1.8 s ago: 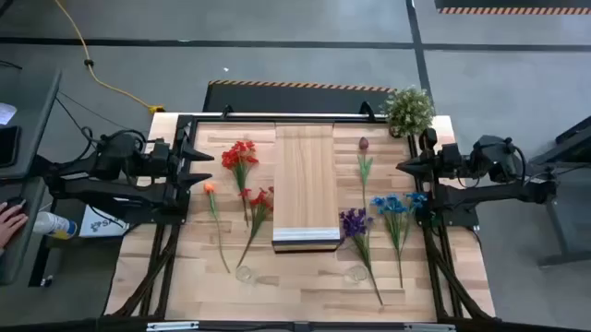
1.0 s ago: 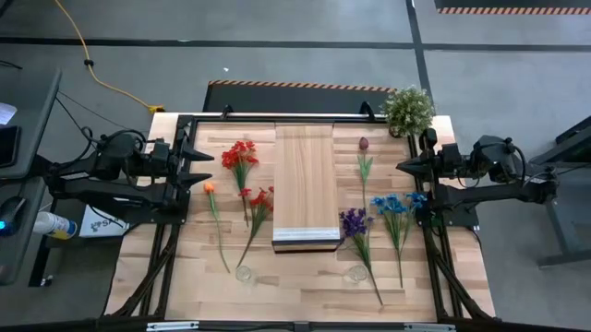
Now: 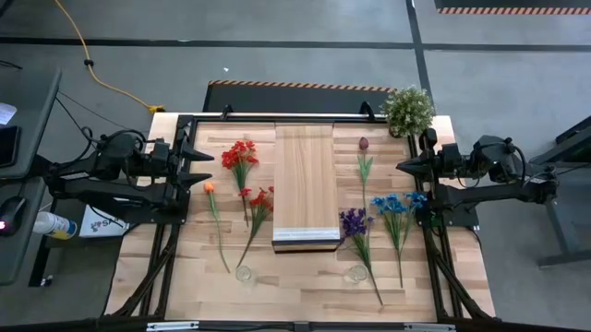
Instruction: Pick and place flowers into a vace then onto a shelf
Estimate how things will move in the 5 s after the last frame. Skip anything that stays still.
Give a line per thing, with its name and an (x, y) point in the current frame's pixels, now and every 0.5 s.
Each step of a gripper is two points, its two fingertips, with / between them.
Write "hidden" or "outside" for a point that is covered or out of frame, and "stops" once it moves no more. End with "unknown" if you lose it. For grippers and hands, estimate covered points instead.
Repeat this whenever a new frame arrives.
robot's left gripper: (215, 159)/(212, 177) (214, 157)/(210, 173) (200, 141)/(191, 156) (211, 136)/(205, 149) (211, 133)/(208, 147) (207, 131)/(212, 144) (195, 145)/(203, 154) (194, 144)/(202, 154) (194, 145)/(202, 155) (190, 157)/(200, 165) (205, 177)/(215, 184)
robot's right gripper: (394, 167)/(394, 167) (394, 167)/(394, 167) (412, 146)/(412, 146) (431, 134)/(431, 134) (422, 133)/(422, 133) (414, 119)/(414, 119) (398, 114)/(398, 114) (387, 115)/(387, 115) (381, 127)/(381, 127) (380, 138)/(380, 138) (374, 145)/(374, 145)

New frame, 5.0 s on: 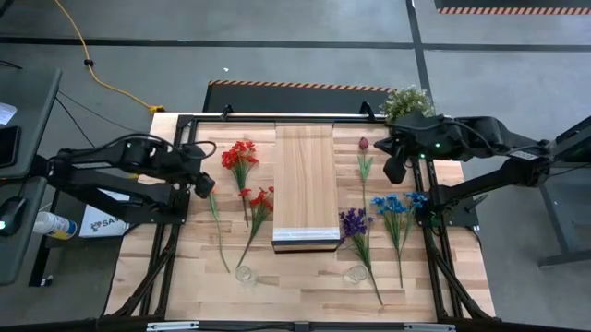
robot's left gripper: (205, 177)/(215, 184) (202, 195)/(214, 197) (198, 207)/(212, 208) (206, 208)/(220, 208) (210, 209)/(225, 210) (211, 210)/(224, 210) (207, 208)/(221, 208) (209, 209)/(222, 208) (211, 209)/(219, 208) (214, 209)/(216, 209) (217, 208)/(219, 207)

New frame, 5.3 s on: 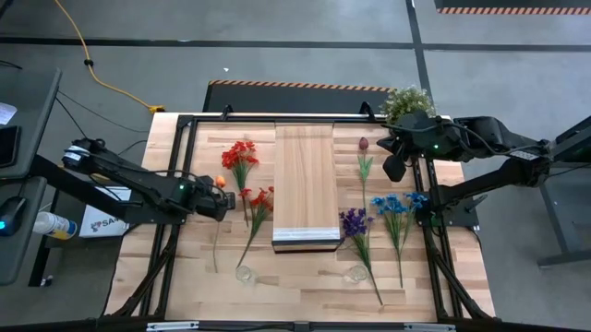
orange tulip: (218, 222) (212, 196) (217, 184) (216, 192) (208, 204) (206, 223) (214, 243) (227, 248) (238, 243) stops
robot's left gripper: (220, 204)/(222, 204) (215, 176)/(217, 176) (221, 164)/(222, 165) (227, 183)/(228, 184) (213, 203)/(213, 205) (210, 229)/(210, 232) (218, 251)/(217, 254) (228, 251)/(228, 255) (242, 242)/(242, 245) stops
robot's right gripper: (377, 143)/(377, 143) (377, 143)/(377, 143) (380, 136)/(380, 136) (383, 130)/(383, 130) (382, 133)/(382, 133) (378, 130)/(378, 130) (376, 133)/(376, 133) (375, 136)/(375, 136) stops

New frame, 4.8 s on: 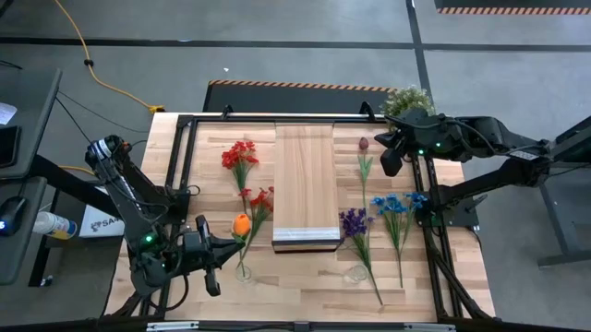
orange tulip: (241, 241) (242, 242) (247, 248) (249, 251) (249, 252) (249, 254) (249, 257) stops
robot's left gripper: (244, 242)/(245, 244) (245, 243)/(245, 246) (249, 252)/(250, 256) (250, 256)/(251, 260) (250, 258)/(251, 262) (250, 261)/(251, 265) (250, 264)/(251, 269) (250, 265)/(251, 270) (250, 264)/(251, 269) (249, 258)/(251, 266) (244, 255)/(246, 269)

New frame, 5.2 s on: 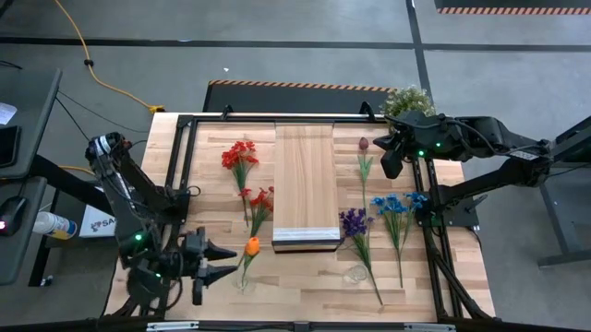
robot's left gripper: (236, 255)/(236, 270) (221, 239)/(221, 254) (219, 211)/(222, 221) (227, 182)/(236, 187) (233, 165)/(244, 170) (234, 174)/(246, 175) (227, 167)/(239, 167) (232, 172)/(243, 173) (229, 175)/(241, 176) (229, 171)/(240, 173) (229, 166)/(240, 168)

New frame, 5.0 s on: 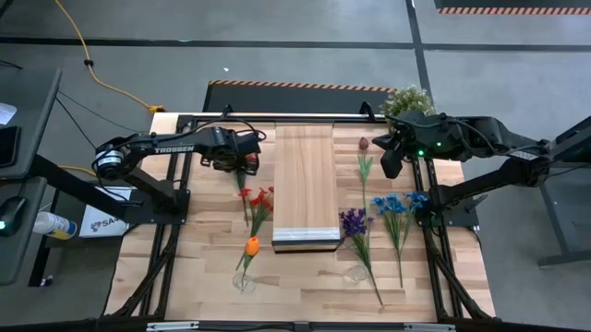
robot's left gripper: (229, 166)/(240, 168) (232, 165)/(245, 167) (227, 165)/(248, 167) (224, 167)/(246, 167) (230, 173)/(250, 169) (227, 177)/(247, 174) (231, 180)/(251, 177) (232, 176)/(252, 177) (231, 175)/(251, 176) (230, 173)/(250, 175) (228, 169)/(249, 170)

